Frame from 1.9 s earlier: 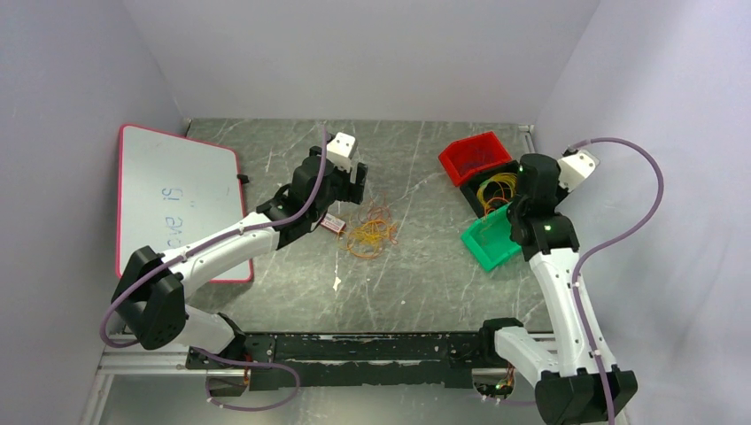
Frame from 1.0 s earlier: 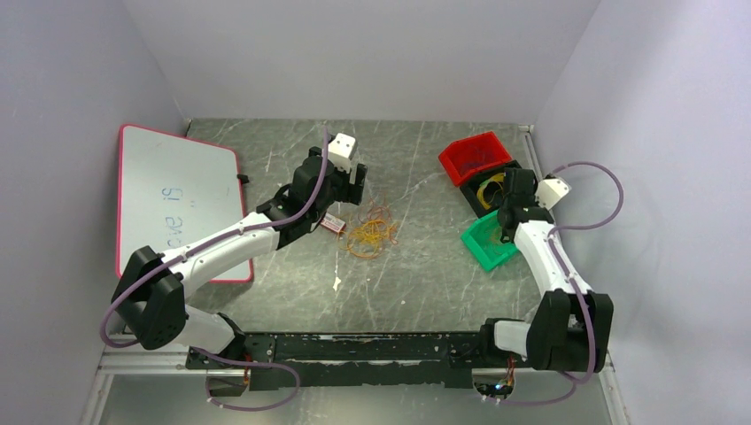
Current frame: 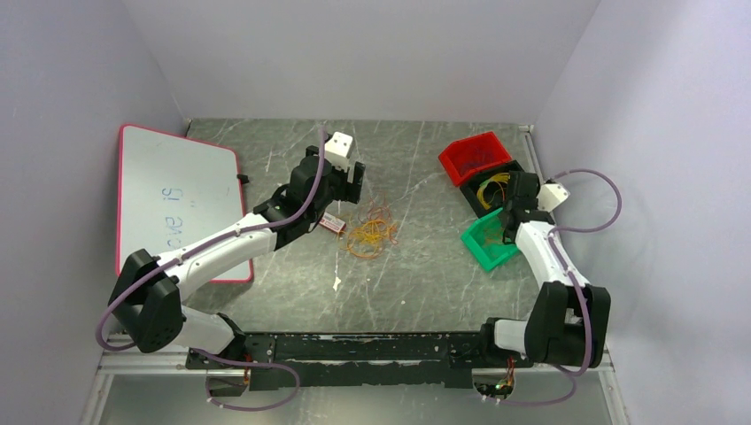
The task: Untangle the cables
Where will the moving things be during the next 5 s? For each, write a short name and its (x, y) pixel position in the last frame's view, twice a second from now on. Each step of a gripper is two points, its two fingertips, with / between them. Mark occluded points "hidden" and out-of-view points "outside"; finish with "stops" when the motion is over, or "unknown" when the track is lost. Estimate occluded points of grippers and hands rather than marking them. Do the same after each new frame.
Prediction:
orange cable: (375, 220) (375, 220) (375, 220) (375, 220) (375, 220) (376, 218) (378, 203) (385, 176) (390, 158) (390, 154) (391, 149)
orange cable: (379, 223) (379, 223) (379, 223) (379, 223) (379, 223) (379, 221) (380, 203) (387, 171) (392, 152) (394, 148) (395, 143)
robot's left gripper: (332, 165)/(361, 176) (332, 169)/(361, 180) (322, 186)/(350, 190) (316, 193)/(344, 197) (308, 198)/(336, 201) (306, 200)/(334, 202) (311, 203)/(338, 207) (320, 192)/(345, 201) (339, 176)/(362, 190) (368, 184)/(385, 200) (388, 200)/(390, 203)
robot's right gripper: (512, 218)/(518, 225) (512, 183)/(524, 193) (400, 199)/(413, 201) (365, 196)/(379, 197) (362, 199)/(374, 203) (359, 202)/(363, 203) (361, 172)/(361, 172) (373, 128)/(373, 128) (379, 107)/(379, 107) (379, 101)/(379, 101) (384, 99)/(384, 99)

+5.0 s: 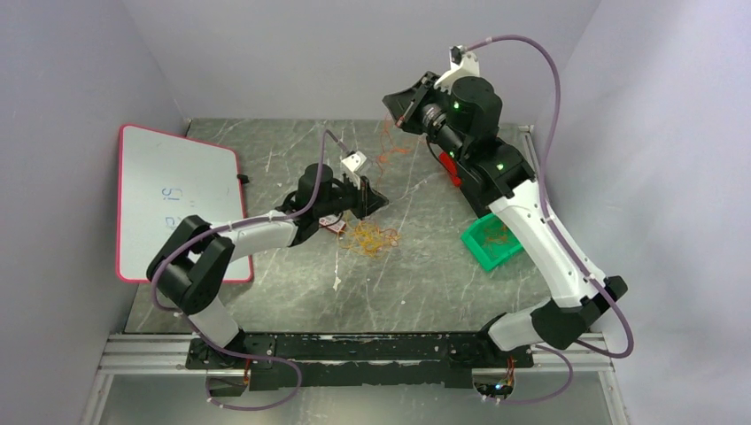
orange cable: (391, 148) (390, 154) (381, 133) (337, 125) (331, 130) (342, 147) (340, 140) (338, 132) (335, 131) (331, 130) (328, 129)
orange cable: (395, 142) (414, 144) (434, 127) hidden hidden (415, 216) stops
yellow cable bundle: (371, 238) (375, 223) (377, 230) stops
robot's left gripper: (388, 201)/(389, 202) (382, 145)/(383, 145) (370, 106)/(371, 106) (335, 85)/(336, 86) (332, 75)/(333, 76) (350, 95)/(351, 95) (353, 96)/(354, 96) (352, 81)/(353, 81) (351, 83)/(351, 84) (349, 82)/(350, 83) (345, 83)/(345, 84)
robot's right gripper: (386, 98)/(386, 98) (425, 100)/(425, 100) (462, 100)/(462, 100) (452, 124)/(458, 125) (464, 134)/(464, 134) (469, 147)/(469, 147) (414, 175)/(423, 175) (365, 177)/(377, 166) (342, 180)/(352, 171) (331, 187)/(336, 184) (332, 177)/(337, 174)

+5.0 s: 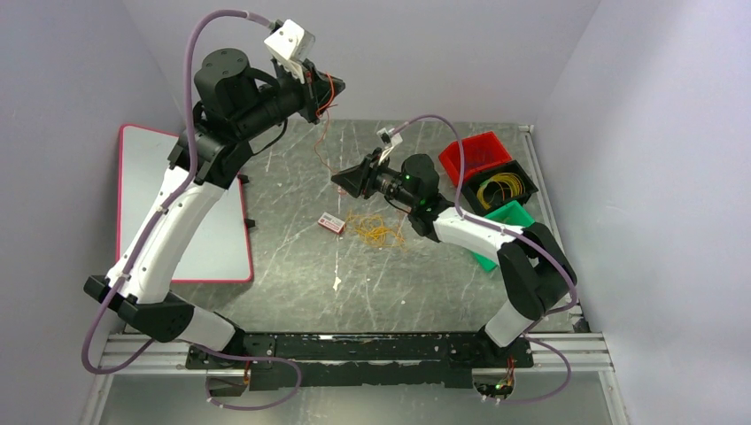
orange cable: (327, 129) (335, 142) (368, 152) (420, 158) (470, 166) (494, 191) (500, 214) (502, 230) (494, 234) (473, 235) (468, 237)
robot's left gripper: (345, 83)/(345, 84) (345, 93)/(347, 94) (356, 138)/(371, 150) (362, 141)/(375, 154) (367, 147)/(381, 159) (369, 152)/(382, 163) (368, 151)/(381, 162) (365, 158)/(378, 169) (363, 164)/(377, 174) stops
robot's right gripper: (332, 177)/(337, 174) (341, 169)/(341, 169) (393, 128)/(393, 128) (438, 133)/(438, 133) (494, 161)/(494, 161) (535, 186)/(535, 186) (530, 203)/(530, 203) (528, 221)/(528, 221) (512, 226)/(512, 226) (496, 220)/(497, 220) (492, 223)/(499, 223)

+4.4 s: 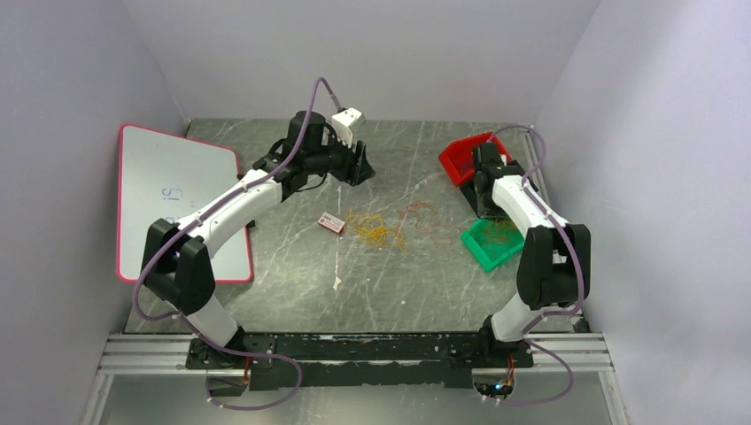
orange cable: (474, 235) (469, 237) (463, 239) (460, 241) (460, 241) (459, 242) (458, 243) (458, 242) (468, 233) (499, 234) (499, 237)
robot's right gripper: (497, 219)/(497, 219) (492, 222)/(499, 222) (495, 223)/(495, 223) (500, 228)/(500, 228) (499, 200)/(516, 203) (447, 208)/(464, 208) (436, 239)/(452, 238) (445, 239)/(448, 239) (458, 218)/(458, 218) (508, 222)/(508, 222) (510, 235)/(510, 235)

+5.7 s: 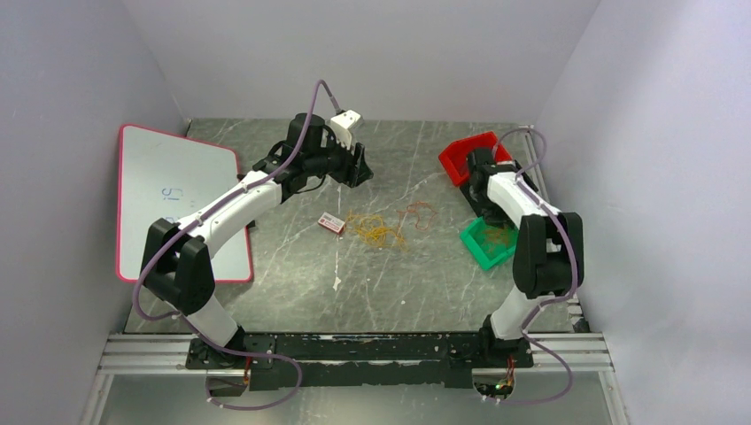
orange cable: (415, 216) (415, 216) (415, 216) (415, 216) (415, 216) (421, 197) (424, 159) (401, 157) (381, 164) (375, 173) (374, 172)
robot's left gripper: (359, 164)/(373, 174) (359, 164)/(373, 174) (359, 164)/(373, 174) (353, 161)/(368, 171) (347, 164)/(362, 173) (342, 167)/(359, 175) (331, 145)/(353, 158) (338, 134)/(359, 151) (355, 145)/(367, 157) (365, 155)/(365, 156) (365, 153)/(365, 153)
robot's right gripper: (505, 226)/(513, 226) (511, 212)/(521, 212) (485, 204)/(496, 206) (430, 205)/(440, 208) (425, 220)/(435, 225) (436, 205)/(436, 205) (444, 149)/(444, 149) (410, 150)/(410, 150) (387, 154)/(387, 154) (379, 158)/(379, 158) (379, 155)/(386, 151)

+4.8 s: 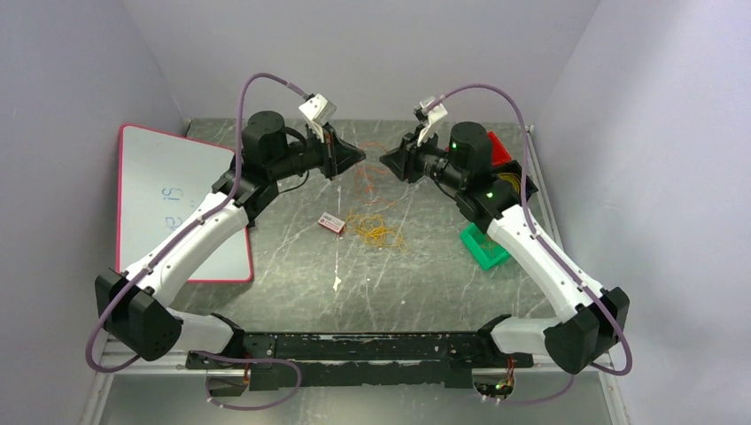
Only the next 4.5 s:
orange cable: (375, 176) (374, 169) (373, 165) (371, 161) (371, 158) (370, 157) (370, 157) (380, 156) (401, 154) (423, 153)
robot's left gripper: (364, 154)/(365, 154) (365, 153)/(365, 154) (363, 148)/(363, 148) (362, 141)/(362, 141) (362, 141)/(362, 142) (362, 141)/(362, 141) (362, 139)/(362, 140) (362, 138)/(363, 139) (358, 137)/(363, 142) (351, 135)/(368, 153)
robot's right gripper: (380, 157)/(385, 154) (379, 146)/(390, 143) (375, 158)/(385, 155) (378, 190)/(388, 179) (367, 186)/(380, 169) (369, 174)/(378, 161) (357, 164)/(364, 162) (353, 157)/(355, 156) (358, 154)/(358, 154) (404, 132)/(404, 132)

